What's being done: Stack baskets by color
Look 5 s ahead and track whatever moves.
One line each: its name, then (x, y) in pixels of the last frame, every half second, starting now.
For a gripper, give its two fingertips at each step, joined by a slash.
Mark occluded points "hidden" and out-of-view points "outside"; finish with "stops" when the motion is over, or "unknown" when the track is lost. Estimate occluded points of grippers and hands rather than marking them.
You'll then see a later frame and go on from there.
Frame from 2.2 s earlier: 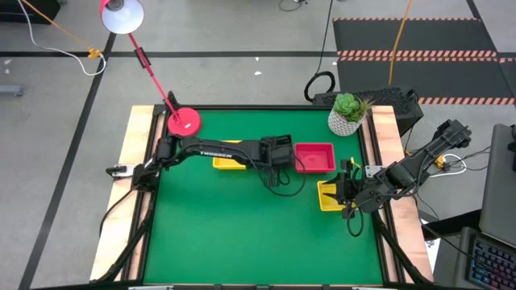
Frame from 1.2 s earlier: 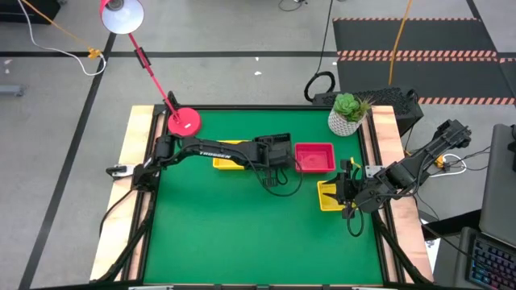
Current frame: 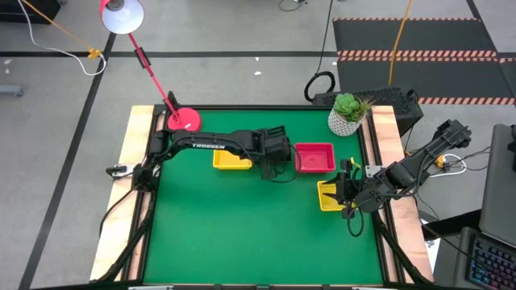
black plastic basket: (268, 145) (270, 148) (271, 151) stops
robot's left gripper: (271, 154)/(272, 155) (272, 151)/(273, 158) (277, 164)/(278, 171) (282, 175)/(282, 180) (281, 163)/(281, 168) (277, 155)/(278, 166) (274, 159)/(274, 171) (275, 165)/(274, 177) (275, 164)/(274, 176) (276, 168)/(275, 180) (276, 169)/(275, 182)
robot's right gripper: (322, 193)/(322, 184) (322, 193)/(322, 184) (322, 196)/(322, 188) (325, 214)/(324, 206) (334, 217)/(334, 208) (334, 212)/(334, 204) (334, 212)/(334, 205) (334, 212)/(334, 205) (335, 213)/(335, 206) (338, 212)/(338, 205) (343, 210)/(343, 206)

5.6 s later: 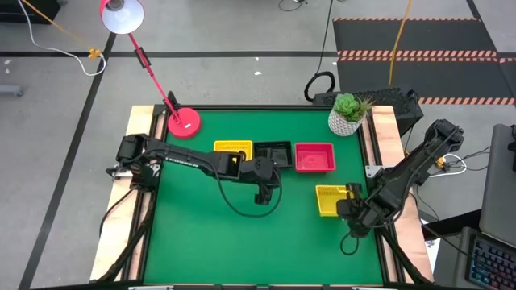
yellow plastic basket: (337, 201) (327, 196) (305, 196) (289, 195) (289, 188) (288, 188) (288, 187) (273, 176) (258, 165) (243, 155) (237, 152)
robot's left gripper: (281, 172)/(280, 185) (286, 184)/(285, 198) (289, 199)/(287, 213) (282, 196)/(282, 210) (282, 191)/(282, 205) (284, 189)/(284, 200) (284, 198)/(283, 199) (277, 194)/(277, 194) (260, 183)/(260, 183) (238, 169)/(238, 170) (225, 165)/(225, 166)
robot's right gripper: (343, 213)/(343, 213) (331, 209)/(331, 209) (306, 213)/(306, 213) (297, 208)/(297, 208) (295, 202)/(295, 201) (293, 202)/(293, 201) (293, 201)/(293, 201) (288, 200)/(289, 189) (299, 209)/(299, 194) (304, 209)/(304, 194) (304, 209)/(304, 195)

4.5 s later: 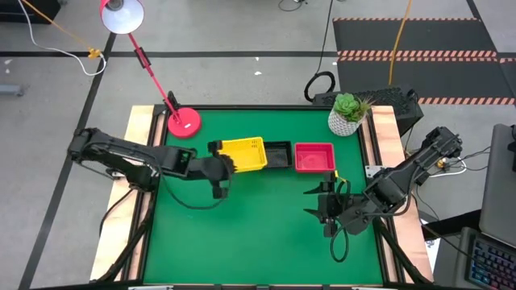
yellow plastic basket: (243, 155) (237, 152) (231, 150) (231, 150) (231, 147) (231, 149) (231, 150) stops
robot's left gripper: (238, 169)/(238, 170) (225, 165)/(225, 166) (225, 163)/(225, 163) (225, 163)/(225, 164) (224, 161)/(224, 161) (225, 162)/(225, 163) (226, 161)/(226, 162) (224, 162)/(224, 164) (223, 159)/(223, 164) stops

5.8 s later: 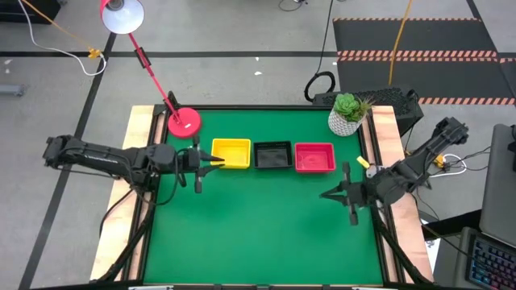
robot's left gripper: (225, 161)/(225, 165) (225, 162)/(225, 162) (225, 159)/(225, 160) (226, 158)/(226, 158) (226, 158)/(226, 158) (225, 159)/(225, 159) (225, 162)/(225, 162) (222, 162)/(222, 163) (215, 162)/(215, 162) (209, 166)/(209, 166) (209, 168)/(209, 168)
robot's right gripper: (320, 196)/(320, 196) (326, 193)/(326, 193) (325, 196)/(325, 196) (322, 195)/(322, 195) (320, 193)/(320, 193) (322, 189)/(322, 189) (325, 185)/(325, 185) (323, 174)/(323, 174) stops

